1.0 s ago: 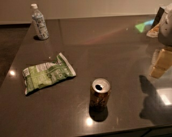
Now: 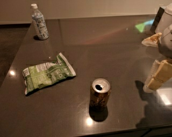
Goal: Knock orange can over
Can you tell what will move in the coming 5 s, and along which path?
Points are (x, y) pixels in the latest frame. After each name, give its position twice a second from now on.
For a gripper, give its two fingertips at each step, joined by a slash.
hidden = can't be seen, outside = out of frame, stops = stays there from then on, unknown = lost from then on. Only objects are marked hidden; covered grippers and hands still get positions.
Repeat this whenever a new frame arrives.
orange soda can: (100, 95) (100, 95) (100, 95) (100, 95) (100, 95) (100, 95) (99, 94) (105, 85) (113, 74) (117, 72) (120, 70)
robot gripper: (142, 43)/(145, 90) (132, 50)/(131, 101) (119, 56)/(114, 107) (111, 60)/(105, 113) (103, 64)/(95, 118) (97, 71)/(91, 109) (94, 76)/(90, 98) (98, 69)/(95, 88) (104, 59)/(102, 77) (107, 58)/(106, 75) (110, 57)/(110, 73)

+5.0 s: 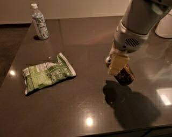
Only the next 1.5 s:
orange soda can: (120, 70) (119, 72) (118, 74) (118, 75)
robot gripper: (110, 57)/(110, 73) (108, 59)/(109, 76) (108, 62)/(109, 78) (108, 63)/(109, 79)

